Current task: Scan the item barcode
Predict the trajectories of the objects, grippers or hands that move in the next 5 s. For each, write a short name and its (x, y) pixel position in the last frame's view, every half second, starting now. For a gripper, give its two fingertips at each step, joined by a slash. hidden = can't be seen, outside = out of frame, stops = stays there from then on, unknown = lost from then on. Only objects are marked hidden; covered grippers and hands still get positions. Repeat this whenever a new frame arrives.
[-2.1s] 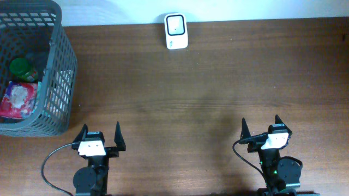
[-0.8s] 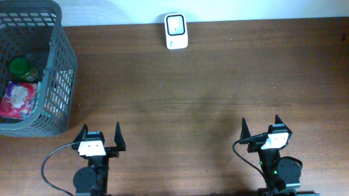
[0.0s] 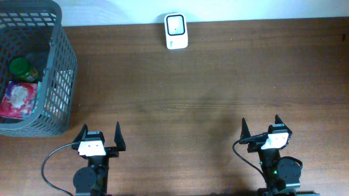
small teal tissue pack: (53, 105) (53, 105) (53, 105) hidden (53, 105) (53, 105) (53, 105) (43, 98) (37, 44) (104, 35) (193, 69)
left gripper: (85, 124)/(118, 121) (87, 106)/(125, 116) (89, 88)/(132, 109) (79, 51)/(109, 80) (11, 27)/(23, 44) (20, 67)/(25, 83) (43, 90)/(39, 105) (40, 87)/(35, 101) (38, 36)/(32, 52) (106, 30)/(99, 41) (200, 64)/(187, 67)

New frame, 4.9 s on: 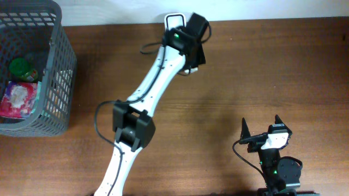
small teal tissue pack: (193, 66) (196, 78) (196, 78) (196, 78) (196, 78) (196, 78) (196, 78) (196, 78) (197, 79) (200, 79) (202, 79)
small orange tissue pack: (53, 98) (53, 98) (53, 98) (53, 98) (44, 85) (20, 54) (47, 24) (126, 46) (168, 71) (177, 75) (186, 79)
left gripper: (198, 65)/(187, 68) (204, 60)/(189, 63) (27, 11)/(14, 35) (39, 59)/(31, 77) (38, 76)/(33, 91) (17, 46)/(13, 63) (43, 17)/(42, 34) (128, 41)/(120, 50) (172, 57)/(159, 63) (178, 45)/(164, 53) (183, 32)/(169, 43)

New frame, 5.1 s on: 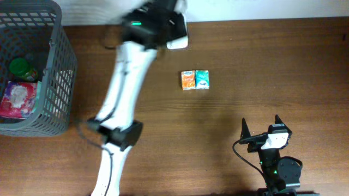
mint green wipes packet: (44, 99) (44, 99) (44, 99) (44, 99) (42, 98) (40, 96) (35, 90) (23, 77) (46, 93) stops
left gripper: (184, 30)/(170, 41) (50, 37)/(47, 55) (34, 62)/(27, 78) (40, 83)/(34, 99) (41, 86)/(35, 101) (41, 84)/(34, 97) (34, 77)/(27, 90) (20, 64)/(12, 77) (15, 38)/(7, 53) (39, 68)/(34, 82) (46, 79)/(41, 94)

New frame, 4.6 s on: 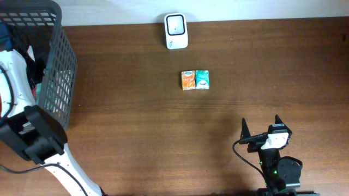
mint green wipes packet: (46, 93) (46, 93) (32, 63) (26, 27) (121, 43) (169, 74) (171, 81) stops
red and purple packet: (22, 103) (21, 103) (20, 104) (19, 106) (19, 106) (19, 106) (19, 106) (19, 106) (19, 106) (36, 83) (65, 45)
left gripper: (44, 73)/(39, 88) (46, 80)/(42, 95) (33, 54)/(29, 70) (26, 20)/(23, 36) (124, 39)/(114, 50) (177, 73)/(162, 77) (100, 43)/(89, 61) (36, 57)/(25, 76) (34, 87)/(24, 101) (50, 70)/(40, 86) (69, 37)/(60, 55)

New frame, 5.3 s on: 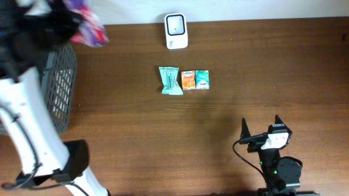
red and purple packet: (83, 23) (127, 74) (135, 86) stops
white tube with gold cap: (62, 91) (62, 91) (62, 91) (62, 91) (62, 91) (61, 91) (60, 91) (59, 91) hidden (23, 19) (176, 32)
left gripper: (81, 17)/(72, 36) (141, 66)/(126, 75) (153, 30)/(150, 48) (68, 8)/(73, 25) (28, 61)/(19, 79) (48, 87)/(41, 103) (52, 85)/(45, 100) (56, 83)/(49, 97) (40, 77)/(32, 95) (15, 3)/(5, 24) (171, 12)/(172, 32)

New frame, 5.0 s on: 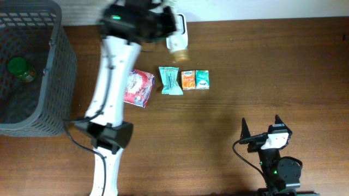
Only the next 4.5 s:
white tube with gold cap: (176, 32) (213, 73) (216, 78) stops
jar with green lid: (22, 70) (22, 70) (22, 70) (22, 70) (22, 70) (22, 70) (22, 70) (21, 71) (52, 60) (130, 26)
left gripper: (171, 12)/(172, 32) (218, 72)/(207, 77) (213, 61)/(201, 69) (45, 27)/(33, 53) (32, 49)/(20, 66) (33, 56)/(20, 70) (33, 61)/(18, 73) (31, 65)/(15, 76) (59, 53)/(46, 66) (133, 18)/(126, 39)

